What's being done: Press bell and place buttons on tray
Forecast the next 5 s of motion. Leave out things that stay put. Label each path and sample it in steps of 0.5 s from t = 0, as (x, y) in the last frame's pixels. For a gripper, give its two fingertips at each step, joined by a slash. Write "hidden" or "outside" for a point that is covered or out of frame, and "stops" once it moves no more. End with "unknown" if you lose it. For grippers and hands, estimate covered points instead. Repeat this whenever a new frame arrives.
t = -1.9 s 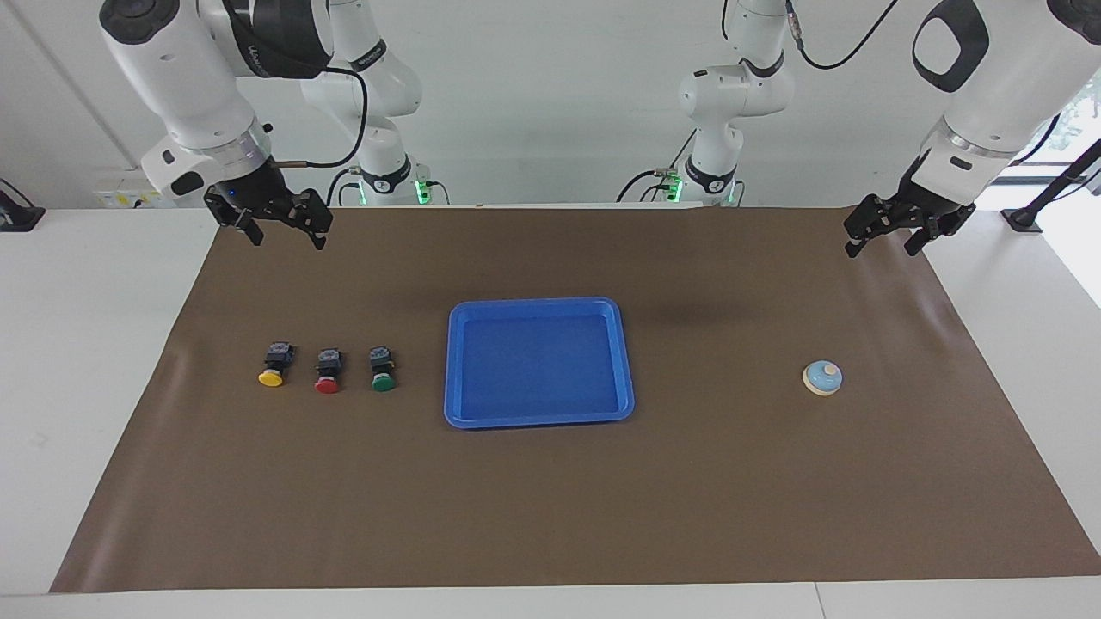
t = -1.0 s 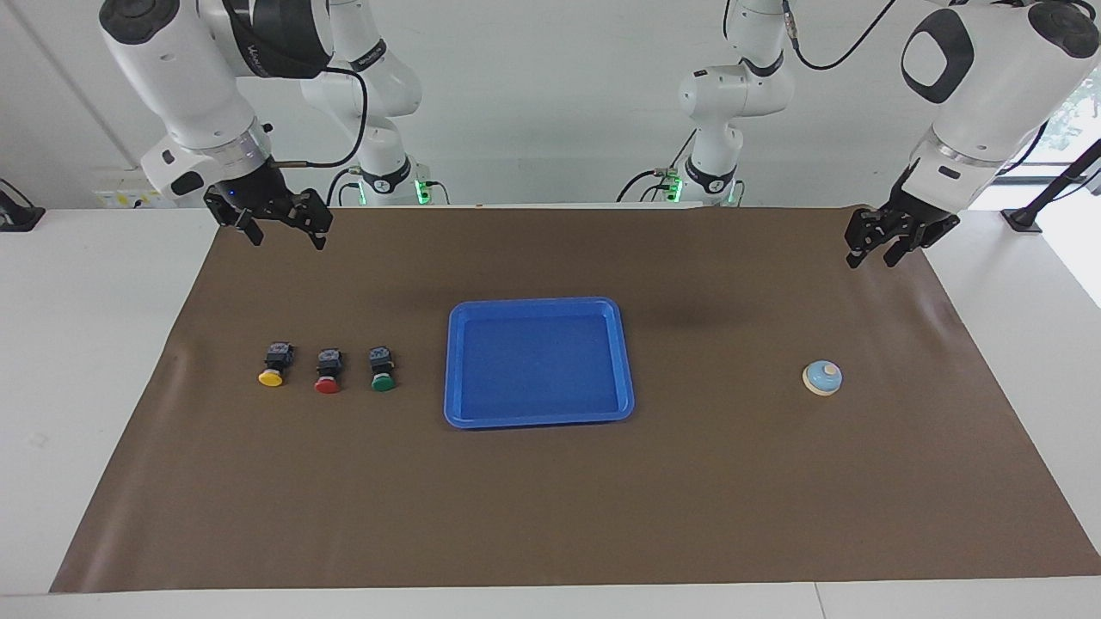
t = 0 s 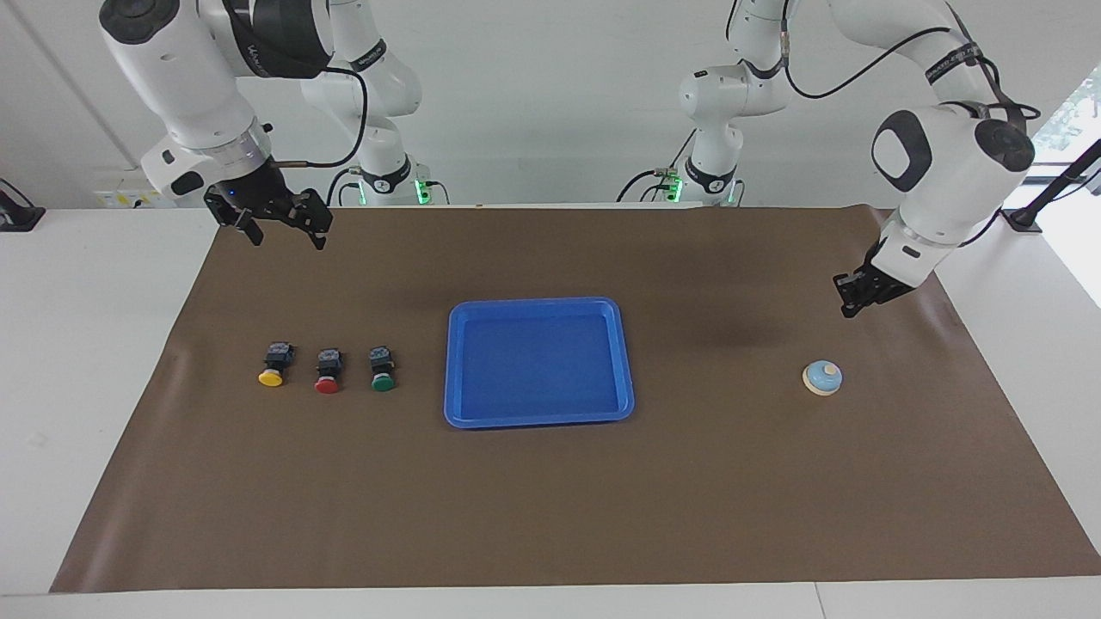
robot's left gripper: (851, 335)/(851, 335) (850, 365)/(850, 365) (836, 373)/(837, 373) (852, 347)/(854, 347) (839, 289)/(882, 286) (841, 235)/(891, 232) stops
robot's right gripper: (260, 239)/(318, 244) (260, 239)/(318, 244) (260, 239)/(318, 244) (260, 239)/(318, 244) (260, 239)/(318, 244) (260, 239)/(318, 244) (260, 239)/(318, 244) (260, 239)/(318, 244) (260, 239)/(318, 244) (260, 239)/(318, 244) (254, 276)/(308, 282)

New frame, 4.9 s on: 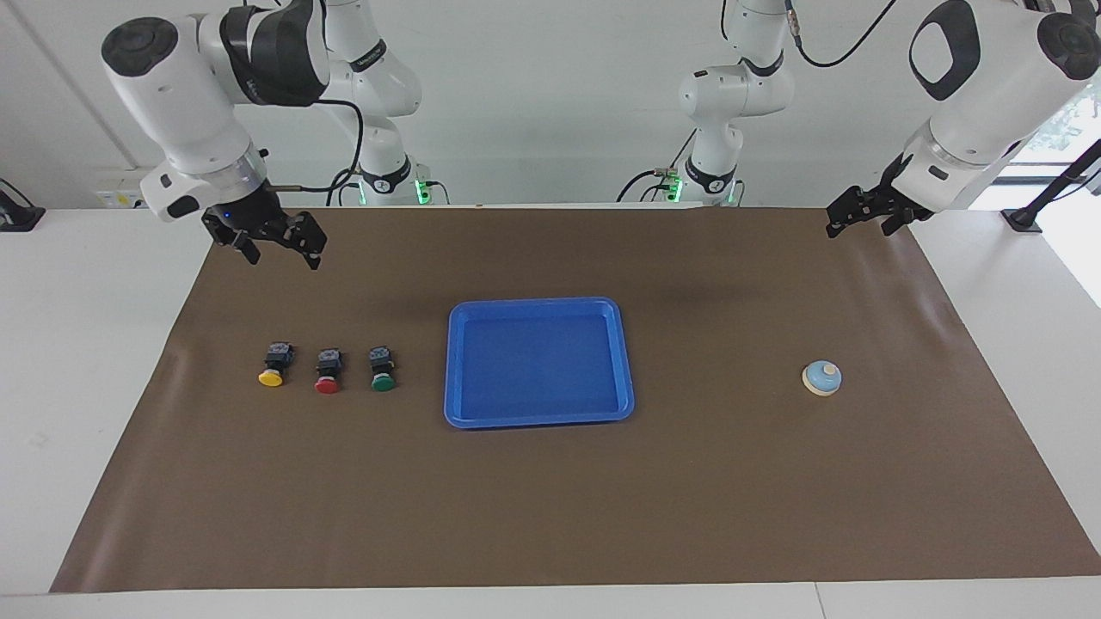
yellow push button: (275, 363) (275, 363) (275, 363) (275, 363) (275, 364) (323, 365) (436, 353) (487, 354) (492, 361) stops
robot's right gripper: (257, 256)/(313, 261) (239, 338)/(289, 342) (254, 347)/(300, 351) (248, 354)/(294, 356) (269, 362)/(291, 363) (296, 362)/(318, 361) (441, 344)/(462, 346) (482, 353)/(502, 356) (453, 349)/(500, 353) (318, 367)/(370, 362) (302, 368)/(351, 361)

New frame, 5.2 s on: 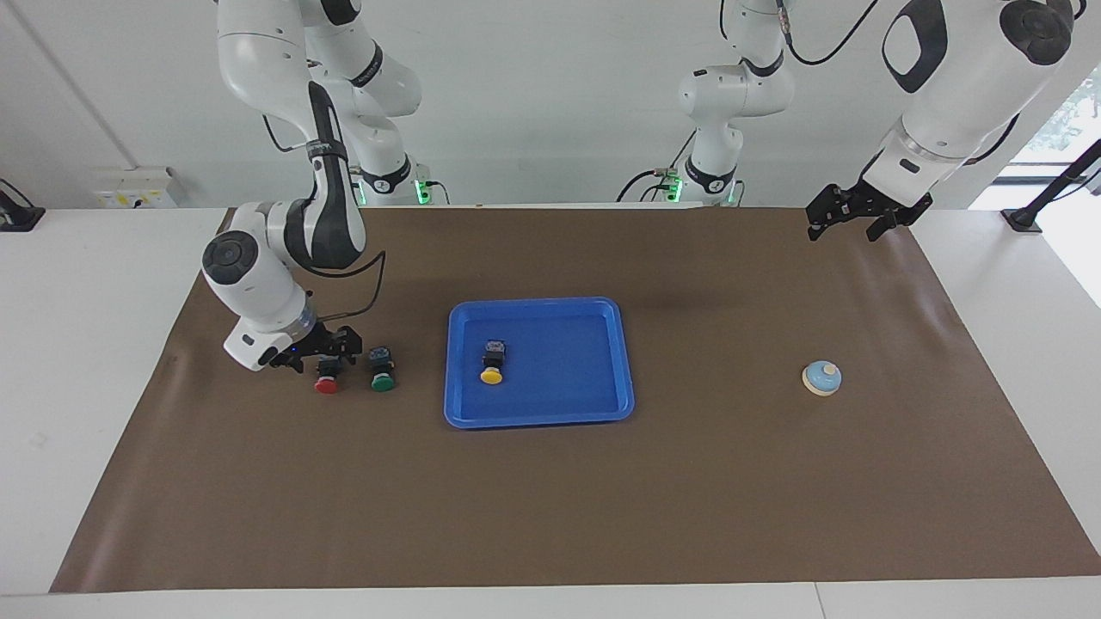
red push button: (329, 370) (332, 371) (396, 363) (490, 352) (527, 361) stops
green push button: (382, 368) (382, 368) (382, 368) (382, 368) (382, 368) (382, 368) (382, 368) (382, 368) (382, 368) (383, 367) (472, 347)
robot's right gripper: (300, 369)/(347, 362) (316, 371)/(337, 368) (389, 357)/(412, 355) (515, 344)/(536, 346) (522, 357)/(543, 359) (495, 349)/(542, 355) (378, 367)/(430, 362) (357, 372)/(404, 358) (364, 369)/(400, 359) (379, 361)/(400, 358) (491, 332)/(513, 333)

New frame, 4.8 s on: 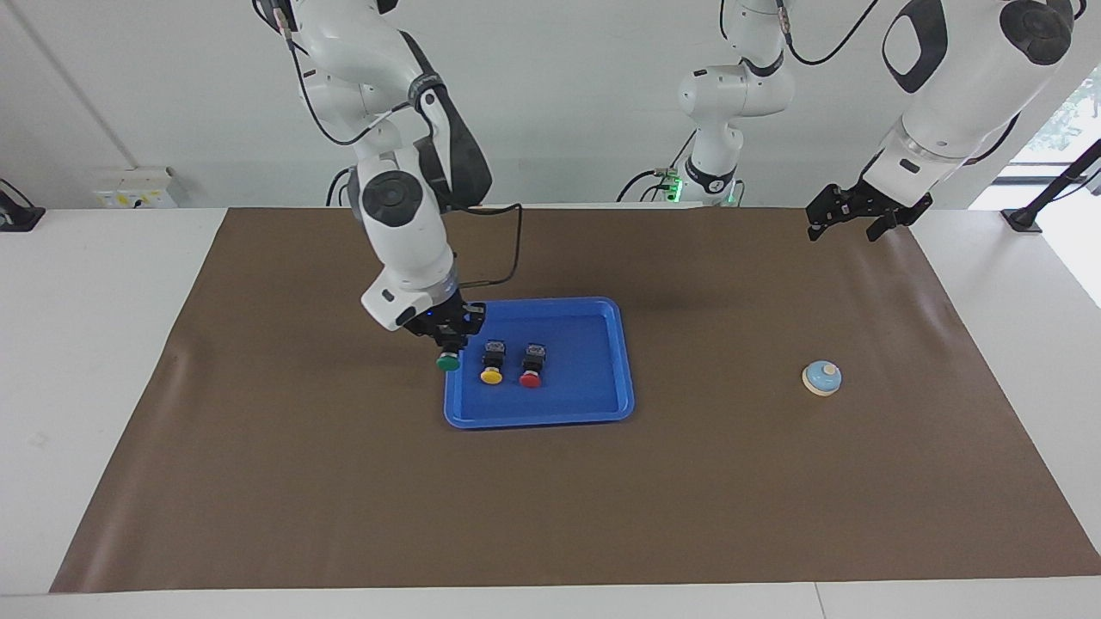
green push button: (449, 347) (508, 345) (558, 345) (560, 352) stops
robot's left gripper: (818, 233)/(872, 233) (818, 233)/(872, 233) (818, 233)/(872, 233) (818, 233)/(872, 233) (818, 233)/(872, 233) (818, 233)/(872, 233) (818, 233)/(872, 233) (818, 233)/(872, 233) (818, 233)/(872, 233) (818, 234)/(873, 234) (849, 269)/(870, 268)
robot's right gripper: (444, 341)/(466, 341) (536, 332)/(557, 334) (550, 341)/(570, 343) (552, 347)/(571, 349) (550, 350)/(570, 352) (527, 340)/(574, 344) (456, 330)/(509, 331) (322, 280)/(383, 276) (248, 252)/(310, 252) stops

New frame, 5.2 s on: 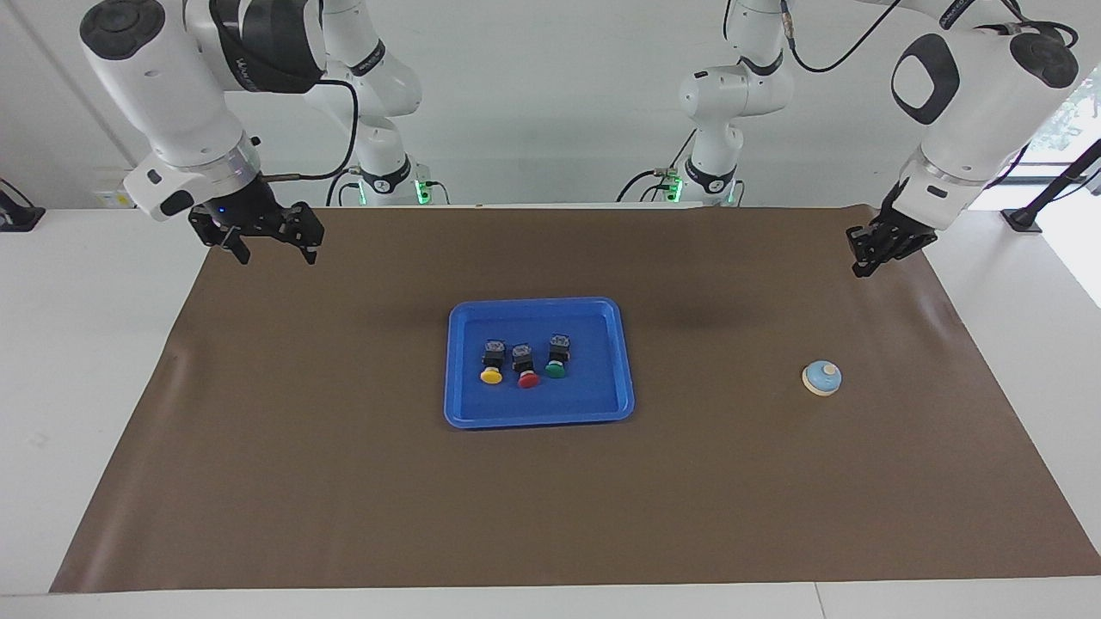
robot's left gripper: (862, 272)/(866, 272) (849, 336)/(849, 336) (836, 367)/(837, 367) (842, 364)/(842, 364) (848, 298)/(877, 296) (838, 266)/(888, 263) (825, 261)/(876, 260) (827, 253)/(878, 252) (832, 247)/(884, 246) (837, 248)/(889, 247) (839, 253)/(893, 251)

